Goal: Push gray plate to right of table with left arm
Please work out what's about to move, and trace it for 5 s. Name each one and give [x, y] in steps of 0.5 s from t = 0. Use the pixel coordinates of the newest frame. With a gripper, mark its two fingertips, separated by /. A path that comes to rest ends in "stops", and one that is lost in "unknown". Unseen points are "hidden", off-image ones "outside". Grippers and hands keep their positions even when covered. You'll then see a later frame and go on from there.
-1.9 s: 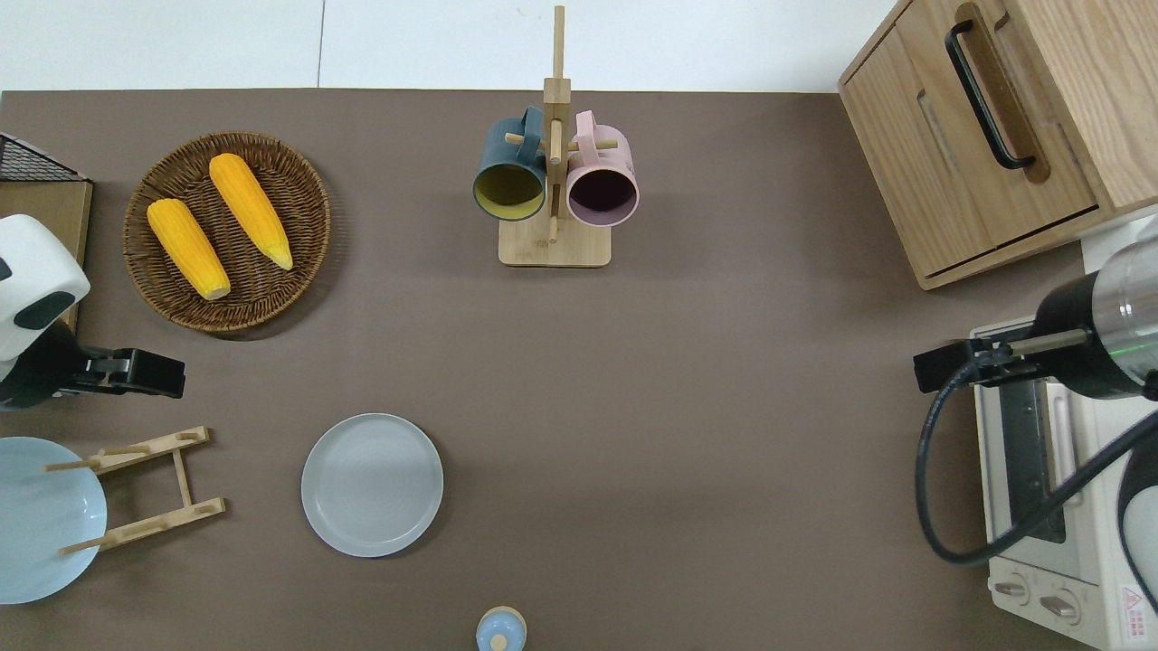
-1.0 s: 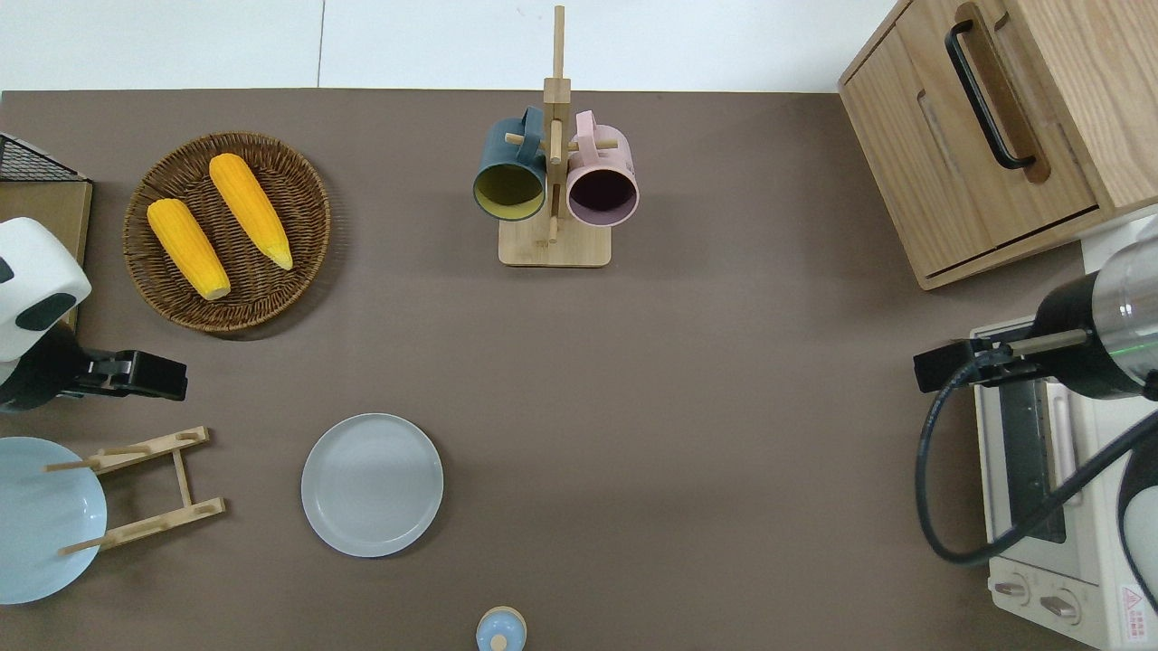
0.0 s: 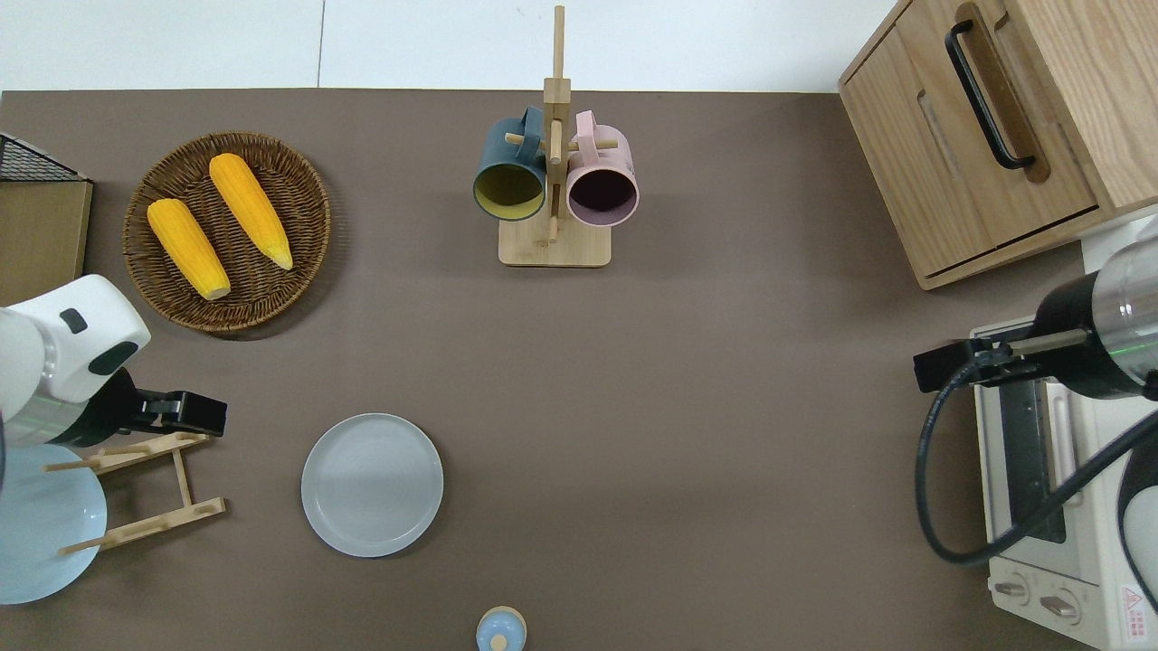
gray plate: [373, 485] [373, 485] [373, 485] [373, 485] [373, 485] [373, 485] [373, 485] [373, 485] [371, 489] [398, 492] [423, 494]
robot's left gripper: [229, 435]/[146, 435] [256, 471]/[178, 471] [285, 496]/[212, 496] [299, 503]/[229, 502] [316, 503]/[248, 502] [327, 500]/[261, 501] [333, 499]/[270, 501] [319, 498]/[289, 498] [313, 495]/[307, 495] [331, 496]/[328, 496] [366, 502]/[364, 502]

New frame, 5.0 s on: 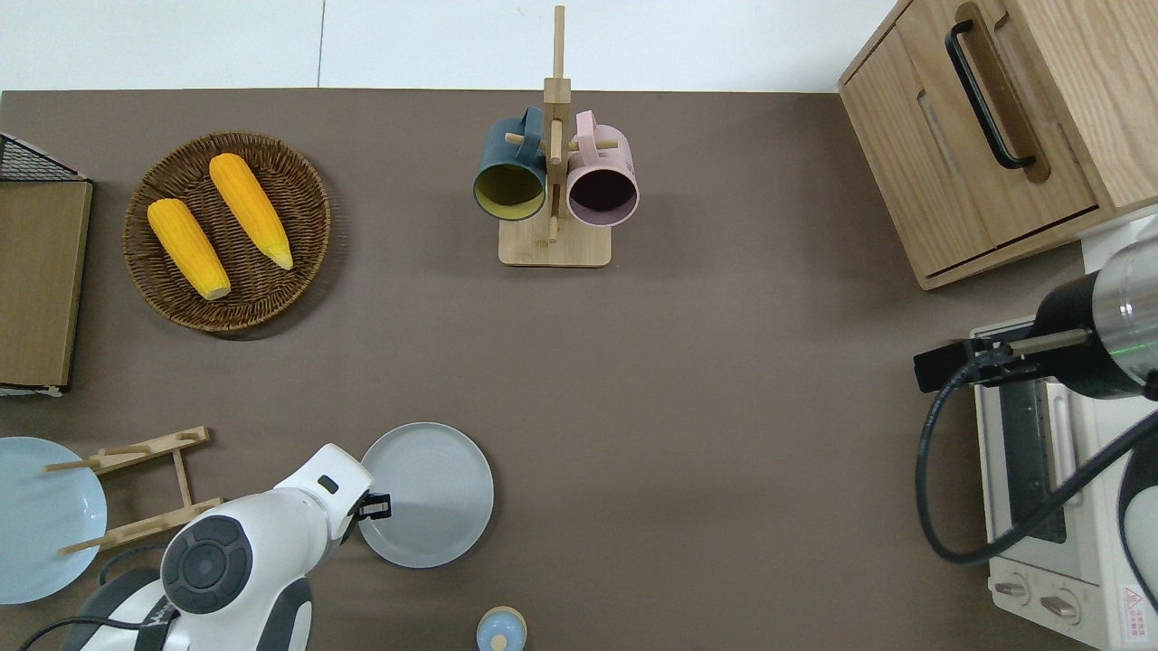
gray plate: [423, 494] [468, 497] [519, 495] [562, 494] [603, 494] [659, 493] [686, 490] [704, 486] [736, 481] [746, 483] [747, 483]
robot's left gripper: [366, 502]/[364, 502] [408, 508]/[406, 509] [460, 509]/[458, 510] [508, 511]/[506, 512] [554, 518]/[552, 518] [593, 518]/[591, 519] [629, 516]/[627, 517] [658, 511]/[656, 512] [685, 513]/[683, 514] [691, 513]/[687, 515] [712, 501]/[667, 525]

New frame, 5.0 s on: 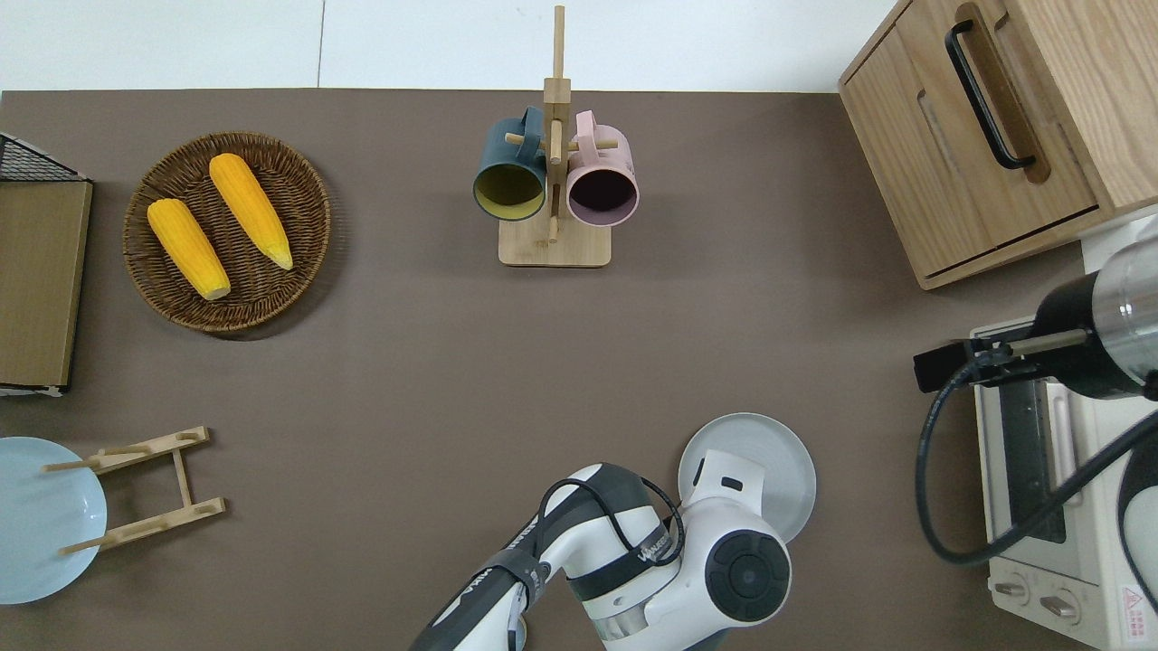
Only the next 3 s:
robot's left gripper: [712, 501]/[667, 525] [711, 490]/[654, 521] [662, 442]/[596, 467] [577, 390]/[497, 409] [434, 382]/[338, 387] [264, 379]/[163, 367] [168, 337]/[72, 331]

